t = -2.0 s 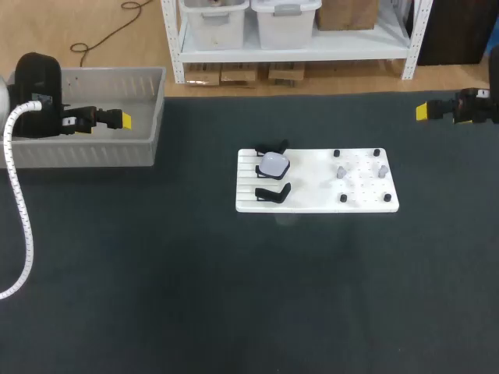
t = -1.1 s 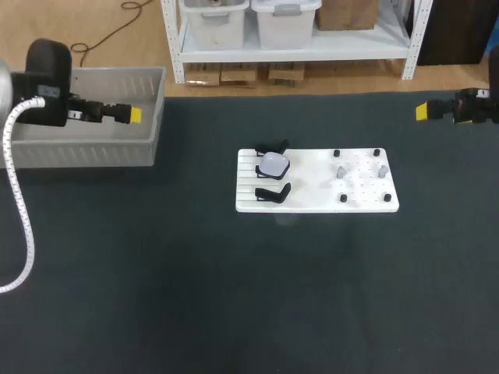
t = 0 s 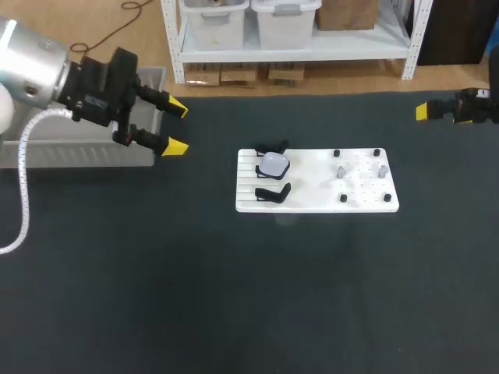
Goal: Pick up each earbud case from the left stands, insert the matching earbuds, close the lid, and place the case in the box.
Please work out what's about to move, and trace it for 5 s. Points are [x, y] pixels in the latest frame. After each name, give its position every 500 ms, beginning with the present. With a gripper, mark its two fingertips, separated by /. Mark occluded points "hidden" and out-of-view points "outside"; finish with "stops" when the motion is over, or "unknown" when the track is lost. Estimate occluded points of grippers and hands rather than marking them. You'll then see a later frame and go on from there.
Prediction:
lavender earbud case: [274, 164] [274, 164] [274, 164] [274, 164] [274, 164] [274, 164] [274, 164] [274, 164] [274, 164] [274, 164] [271, 152]
robot's left gripper: [184, 113]/[184, 147] [207, 130]/[205, 164] [229, 143]/[227, 175] [246, 147]/[243, 177] [255, 149]/[253, 178] [262, 152]/[262, 177] [266, 155]/[267, 173] [269, 155]/[269, 174] [271, 158]/[270, 175] [272, 158]/[271, 175] [273, 162]/[272, 170]

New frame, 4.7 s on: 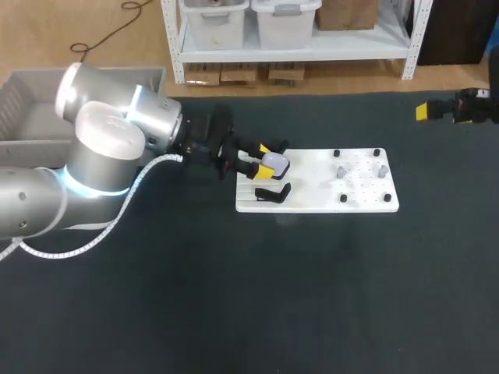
lavender earbud case: [274, 164] [269, 143] [262, 124] [256, 114] [258, 119] [268, 128] stops
robot's left gripper: [272, 159]/[272, 172] [272, 151]/[271, 159] [264, 119]/[263, 128] [256, 114]/[255, 123] [256, 115]/[255, 124] [269, 128]/[270, 136] [271, 132]/[270, 141] stops
robot's right gripper: [419, 116]/[454, 119] [419, 116]/[454, 119] [419, 116]/[454, 119] [419, 116]/[454, 119] [418, 117]/[452, 119] [379, 123]/[412, 119] [345, 144]/[376, 141] [312, 153]/[343, 144] [283, 147]/[318, 134] [272, 144]/[309, 133] [275, 139]/[312, 130]

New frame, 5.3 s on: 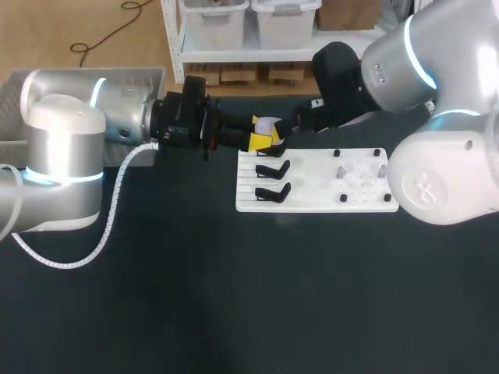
robot's right gripper: [277, 137]/[314, 129] [279, 118]/[316, 110] [311, 113]/[349, 96] [354, 151]/[394, 131] [374, 173]/[413, 147] [371, 174]/[412, 151] [367, 172]/[408, 152] [371, 169]/[413, 149] [369, 174]/[408, 152] [374, 177]/[397, 163] [376, 178]/[393, 167]

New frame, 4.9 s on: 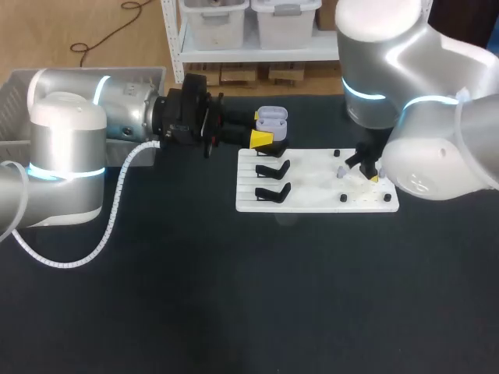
lavender earbud case: [272, 124] [272, 124] [272, 124] [272, 124] [272, 124] [272, 124] [272, 124] [271, 128] [269, 135] [266, 140] [265, 139]
lavender earbud: [384, 170] [384, 170] hidden hidden hidden [395, 129] [396, 127] [380, 124] [355, 122] [334, 123] [328, 122]
robot's left gripper: [273, 126]/[272, 136] [273, 126]/[272, 136] [273, 126]/[272, 136] [273, 126]/[272, 136] [273, 126]/[272, 136] [273, 126]/[272, 136] [273, 126]/[272, 136] [273, 126]/[272, 136] [272, 139]/[270, 149] [268, 140]/[266, 150] [267, 141]/[266, 151]
robot's right gripper: [376, 178]/[394, 167] [378, 178]/[393, 168] [380, 176]/[393, 168] [384, 175]/[391, 170] [386, 169]/[394, 165] [394, 139]/[403, 135] [392, 131]/[401, 128] [379, 126]/[389, 123] [354, 123]/[365, 122] [327, 128]/[337, 127] [326, 127]/[337, 126]

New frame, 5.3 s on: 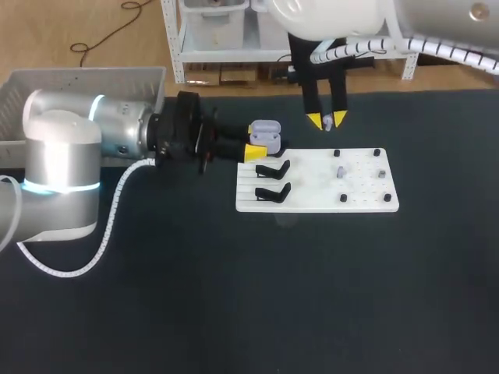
lavender earbud case: [265, 137] [270, 141] [272, 145] stops
lavender earbud: [327, 122] [310, 123] [293, 125] [282, 130] [276, 136] [275, 136] [276, 137] [276, 141] stops
robot's left gripper: [267, 139]/[266, 149] [272, 144]/[271, 154] [274, 148]/[273, 157] stops
robot's right gripper: [326, 126]/[337, 125] [309, 125]/[320, 125] [292, 128]/[302, 128] [279, 135]/[288, 136] [276, 140]/[285, 141] [275, 140]/[284, 141] [275, 142]/[284, 142] [277, 145]/[285, 145] [263, 141]/[291, 143] [262, 124]/[306, 125] [319, 121]/[360, 120]

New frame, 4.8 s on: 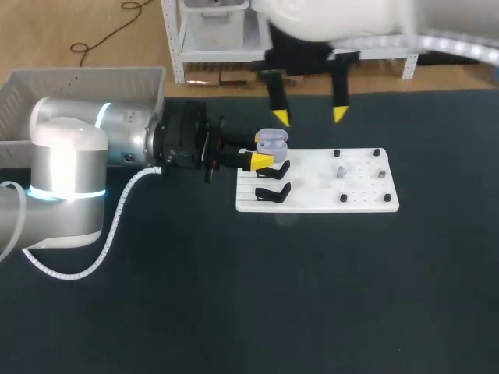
robot's right gripper: [293, 123]/[337, 120] [338, 130]/[378, 134] [347, 155]/[375, 160] [341, 164]/[363, 170] [338, 155]/[361, 163] [331, 161]/[356, 170] [331, 167]/[355, 175] [330, 165]/[354, 173] [331, 166]/[355, 174] stops

